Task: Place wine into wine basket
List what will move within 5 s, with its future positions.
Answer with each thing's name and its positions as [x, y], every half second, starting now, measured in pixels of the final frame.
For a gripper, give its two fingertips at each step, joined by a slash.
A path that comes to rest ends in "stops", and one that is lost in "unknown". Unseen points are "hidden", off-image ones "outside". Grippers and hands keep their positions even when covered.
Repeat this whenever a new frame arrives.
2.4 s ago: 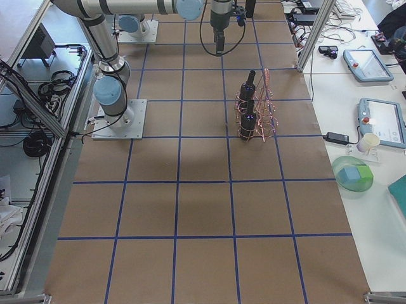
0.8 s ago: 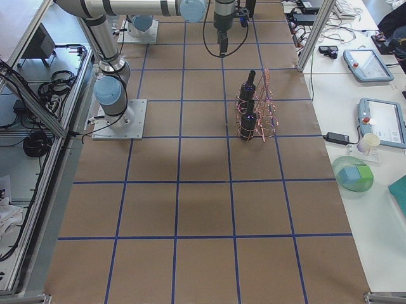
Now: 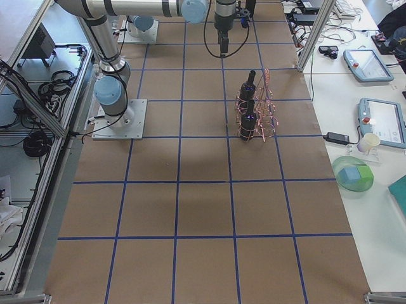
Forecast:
dark wine bottle: [250, 6] [250, 6] [250, 6] [250, 5] [249, 5] [249, 4] [245, 3] [238, 14] [230, 28] [221, 42] [221, 43]
robot's left gripper: outside outside outside outside outside outside outside [240, 5]/[241, 8] [232, 15]/[233, 18] [227, 21]/[229, 24] [226, 23]/[228, 26]

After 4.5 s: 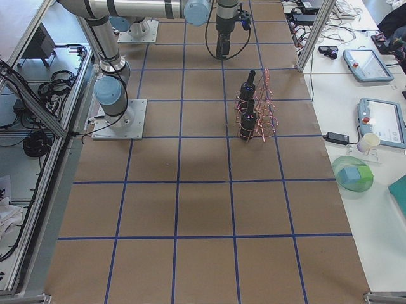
robot's left gripper: [227, 21]/[229, 24] [226, 23]/[228, 26] [226, 24]/[228, 27] [225, 23]/[228, 28] [226, 20]/[230, 25] outside/[234, 1] outside outside outside stops
robot's right gripper: [221, 46]/[223, 59] [221, 46]/[223, 59] [221, 46]/[223, 59] [221, 46]/[223, 59] [221, 47]/[223, 59] [223, 47]/[225, 60] [225, 42]/[227, 54] [225, 24]/[228, 35] [221, 16]/[223, 26] [218, 14]/[219, 25] [218, 19]/[219, 29]

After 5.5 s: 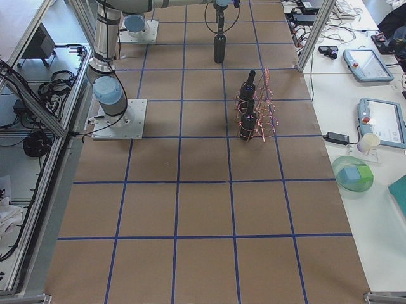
dark wine bottle: [219, 46] [219, 46] [220, 45] [220, 45] [219, 45] [219, 45] [220, 45] [220, 44] [221, 43] [223, 45] [228, 49]
robot's right gripper: [218, 24]/[220, 33] [218, 27]/[219, 33] [218, 30]/[218, 32] [218, 28]/[218, 31] [217, 22]/[218, 31] [219, 21]/[220, 31] [220, 23]/[221, 33] [220, 27]/[221, 32] [221, 28]/[222, 31] [222, 28]/[223, 31] [226, 30]/[227, 33]

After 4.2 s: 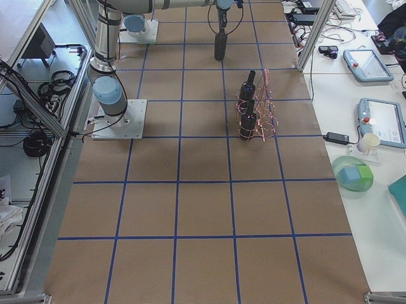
dark wine bottle: [221, 43] [225, 47] [230, 51] [233, 57] [234, 66] [235, 75] [239, 82] [246, 86] [253, 89] [254, 91] [253, 93]
robot's right gripper: [221, 27]/[222, 31] [223, 29]/[224, 32] [229, 31]/[231, 35] [232, 38]/[234, 42] [229, 46]/[230, 51] [231, 55]/[233, 60] [242, 62]/[245, 66] [252, 66]/[255, 70] [255, 70]/[258, 75] [254, 73]/[257, 77] [254, 75]/[257, 79]

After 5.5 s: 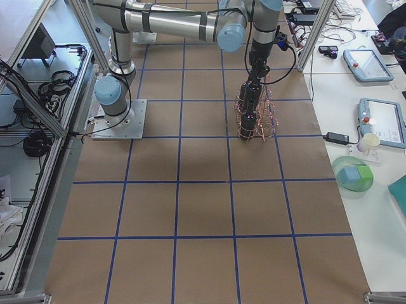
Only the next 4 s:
dark wine bottle: [252, 95] [252, 97] [251, 100] [250, 102] [248, 104] stops
robot's right gripper: [254, 77]/[257, 82] [254, 81]/[257, 85] [253, 83]/[256, 88] [254, 86]/[256, 91] [254, 86]/[256, 91] [252, 84]/[256, 91] [247, 73]/[252, 82] [235, 51]/[237, 65] [227, 33]/[225, 46]

